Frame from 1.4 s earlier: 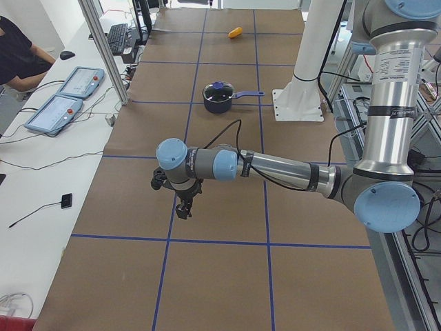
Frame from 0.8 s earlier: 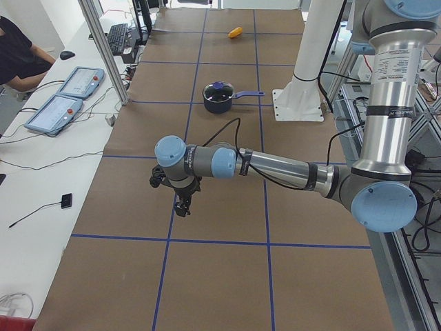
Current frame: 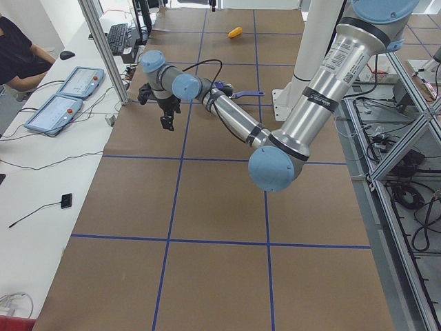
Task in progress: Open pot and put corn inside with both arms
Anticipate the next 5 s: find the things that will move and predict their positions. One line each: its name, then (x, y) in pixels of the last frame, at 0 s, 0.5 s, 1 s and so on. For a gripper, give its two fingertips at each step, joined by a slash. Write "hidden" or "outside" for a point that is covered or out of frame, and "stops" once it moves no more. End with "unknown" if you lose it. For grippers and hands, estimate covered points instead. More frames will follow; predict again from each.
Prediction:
robot's left gripper: (172, 129)/(179, 113) (176, 98)/(182, 85) (185, 88)/(193, 77) (198, 86)/(205, 76) (210, 88)/(218, 79) (213, 91)/(221, 81) (213, 92)/(220, 83) (214, 93)/(220, 85) (215, 94)/(221, 87) (216, 92)/(221, 86) (211, 90)/(215, 83)
robot's right gripper: (216, 12)/(213, 6) (224, 16)/(219, 11) (231, 20)/(224, 15) (233, 22)/(226, 17) (234, 23)/(226, 18) (234, 23)/(227, 19) (234, 23)/(226, 19) (234, 24)/(226, 19) (234, 25)/(227, 20) stops

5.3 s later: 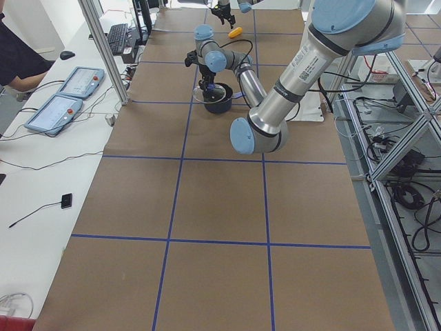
glass pot lid with blue knob: (209, 93) (200, 105) (192, 117) (187, 123) (187, 123) (187, 123) (188, 127) (190, 134) (188, 148) (186, 163) (183, 177)
yellow corn cob: (235, 32) (235, 32) (235, 32) (235, 32) (235, 32) (235, 32) (232, 32) (225, 30) (222, 38) (219, 48) (222, 59)
robot's left gripper: (206, 93)/(211, 86) (195, 105)/(202, 97) (186, 119)/(193, 111) (184, 123)/(191, 115) (184, 123)/(191, 115) (184, 123)/(191, 115) (184, 125)/(191, 116) (186, 134)/(193, 126) (187, 147)/(195, 138) (181, 163)/(190, 155) (180, 176)/(188, 168)
robot's right gripper: (234, 29)/(225, 25) (234, 28)/(225, 25) (237, 29)/(228, 26) (239, 32)/(231, 30) (242, 33)/(234, 30) (240, 34)/(235, 32) (239, 34)/(235, 33) (231, 31)/(227, 30) (224, 35)/(220, 34) (224, 50)/(221, 49) (227, 62)/(224, 60)

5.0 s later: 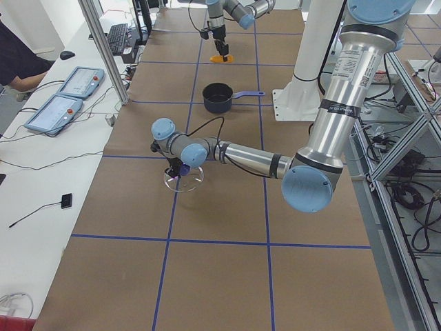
glass pot lid with blue knob: (183, 177) (186, 177) (189, 177) (191, 177) (193, 178) stops
yellow corn cob: (222, 59) (225, 65) (228, 72) (231, 78) (226, 81) (221, 83) (216, 86) (217, 92) (218, 98) stops
robot's left gripper: (180, 176)/(188, 168) (184, 180)/(192, 171) (187, 179)/(194, 169) (188, 177)/(194, 167) (189, 177)/(196, 167) (189, 178)/(198, 165) (188, 175)/(198, 160) (186, 175)/(197, 159) (173, 179)/(184, 163) (155, 202)/(170, 184) (162, 234)/(177, 213)
robot's right gripper: (227, 62)/(224, 60) (232, 72)/(229, 69) (234, 79)/(232, 76) (236, 82)/(233, 79) (232, 83)/(230, 80) (224, 84)/(222, 82) (219, 89)/(218, 86) (219, 85)/(216, 80) (213, 64)/(211, 59) (210, 49)/(206, 42) (199, 27)/(197, 19)

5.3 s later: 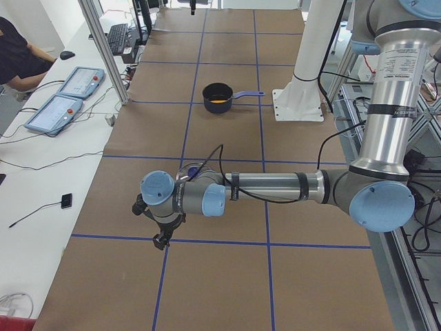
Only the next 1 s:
robot's left gripper: (167, 244)/(182, 222) (174, 251)/(188, 229) (174, 250)/(188, 228)
robot's right gripper: (195, 16)/(193, 9) (199, 3)/outside (216, 1)/outside

